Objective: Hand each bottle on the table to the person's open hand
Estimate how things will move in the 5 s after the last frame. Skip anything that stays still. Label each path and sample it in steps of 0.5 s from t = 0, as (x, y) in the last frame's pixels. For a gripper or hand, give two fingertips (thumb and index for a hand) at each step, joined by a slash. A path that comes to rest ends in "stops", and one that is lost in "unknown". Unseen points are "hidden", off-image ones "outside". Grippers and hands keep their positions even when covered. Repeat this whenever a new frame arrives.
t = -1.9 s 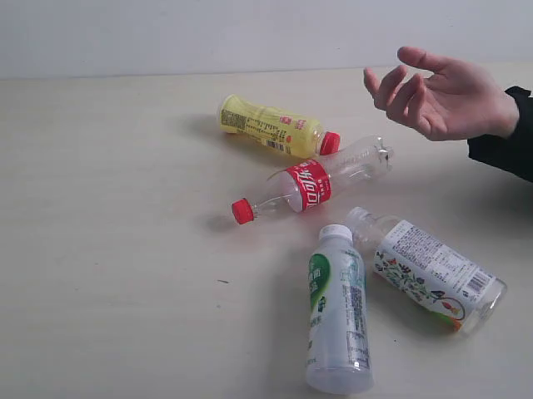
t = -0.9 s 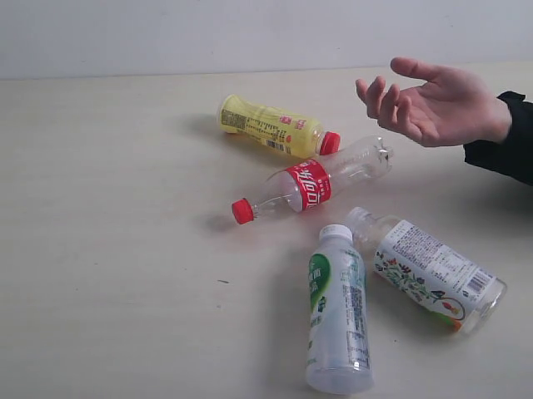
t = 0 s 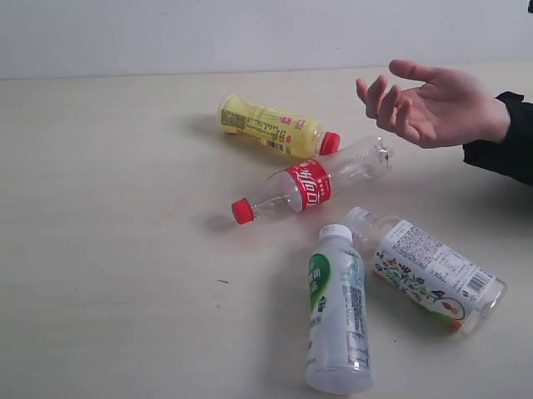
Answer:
clear bottle with floral label: (430, 271) (430, 271) (430, 271) (430, 271) (430, 271) (430, 271) (430, 271) (431, 269) (438, 258) (446, 246) (442, 212)
person's hand: (391, 66)/(359, 80) (389, 67)/(356, 81) (387, 67)/(356, 77) (386, 67)/(356, 77) (386, 67)/(356, 76) (386, 67)/(357, 77) (386, 68)/(357, 78) (386, 68)/(358, 78) (385, 69)/(358, 79) (385, 70)/(359, 80) (386, 79)/(352, 91)
robot's right gripper: outside outside (531, 43)/outside outside (480, 230)/(519, 209) (426, 280)/(451, 231) (428, 289)/(457, 244) (421, 281)/(458, 230) (415, 308)/(449, 261) (434, 317)/(460, 281) (443, 163)/(491, 137)

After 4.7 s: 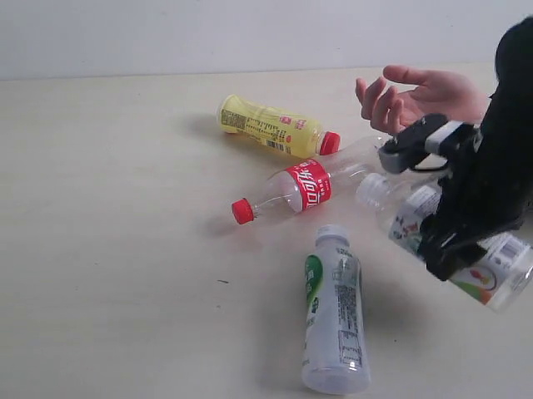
clear bottle with floral label: (449, 241) (438, 193) (427, 145) (417, 131) (414, 129) (411, 120) (413, 111) hidden hidden hidden hidden
white bottle with green label: (335, 311) (341, 311) stops
person's hand: (385, 71)/(359, 80) (387, 85)/(348, 98) (389, 98)/(337, 116) (388, 102)/(335, 119) (391, 93)/(341, 109) (394, 76)/(347, 96) (395, 57)/(352, 82) outside outside outside outside
robot's right gripper: (437, 282)/(468, 249) (455, 50)/(516, 32) (418, 87)/(476, 72) (389, 160)/(438, 146) (384, 163)/(446, 143) (384, 123)/(450, 103) (470, 23)/(491, 18) outside outside outside outside

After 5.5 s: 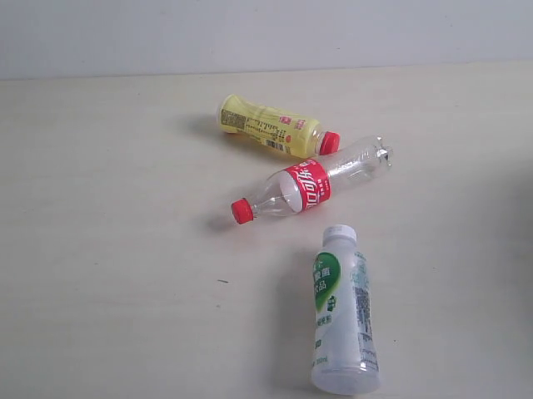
person's hand: outside outside outside outside outside outside (442, 40)/(390, 77) (391, 86)/(345, 113) (406, 64)/(354, 88) (421, 43)/(362, 62) (398, 69)/(355, 80)

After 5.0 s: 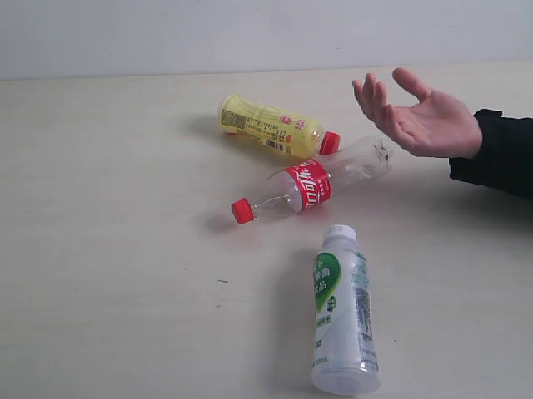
white bottle with green label: (343, 312) (343, 312) (343, 312) (343, 312) (343, 312) (343, 312) (345, 312) (354, 312) (361, 312) (371, 300) (396, 227)
person's hand: (396, 71)/(355, 81) (394, 73)/(354, 83) (393, 74)/(353, 82) (388, 81)/(349, 91) (386, 85)/(348, 93) (386, 84)/(350, 89) (386, 84)/(352, 87) (386, 84)/(352, 86) (386, 85)/(353, 88) (389, 86)/(358, 92) (391, 87)/(359, 91)
robot's right gripper: outside outside (382, 236)/(447, 234) (366, 270)/(428, 266) (358, 255)/(423, 257) (339, 295)/(412, 291) (315, 285)/(390, 277) (322, 315)/(394, 305) (325, 320)/(380, 312) (335, 316)/(386, 299) (344, 235)/(397, 214)

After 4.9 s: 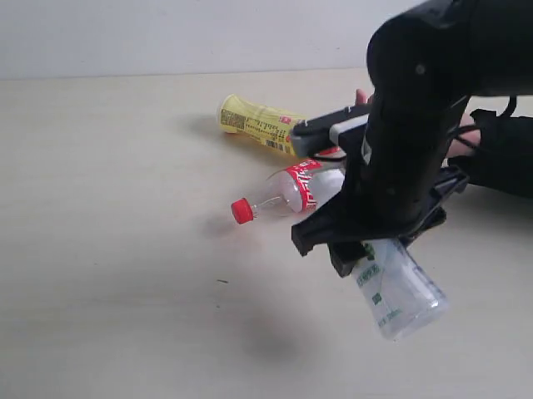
white bottle with green label: (382, 259) (433, 140) (472, 79) (458, 102) (426, 125) (409, 131) (403, 132) (403, 129) (402, 126) hidden hidden
person's hand: (391, 86)/(359, 90) (391, 88)/(360, 93) (382, 86)/(358, 87) (379, 98)/(344, 111) (388, 101)/(332, 121) (396, 96)/(334, 116) (401, 92)/(337, 111) (402, 80)/(340, 106) (402, 65)/(343, 101) outside outside
robot's right gripper: (337, 271)/(389, 249) (385, 152)/(444, 140) (424, 91)/(486, 85) (421, 108)/(481, 100) (391, 141)/(442, 131) (368, 144)/(414, 134) (368, 144)/(414, 134) (364, 145)/(419, 133) (418, 41)/(434, 36) outside outside

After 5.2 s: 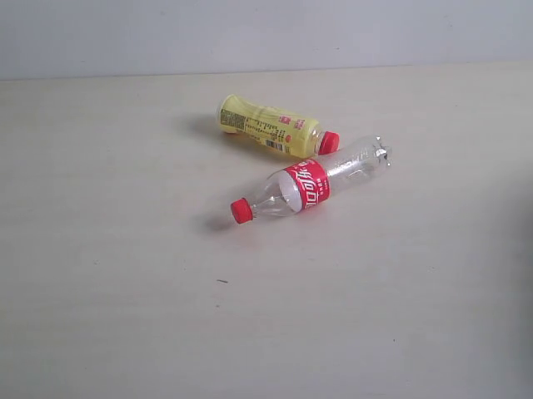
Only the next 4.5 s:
person's hand: outside outside outside (414, 41)/(365, 68) (416, 33)/(373, 51) (404, 44)/(366, 62) (399, 53)/(359, 72) (397, 57)/(358, 77) stops
robot's right gripper: outside outside outside outside outside outside (386, 119)/(390, 116) (342, 145)/(344, 101) (312, 187)/(290, 131) (317, 222)/(293, 170)

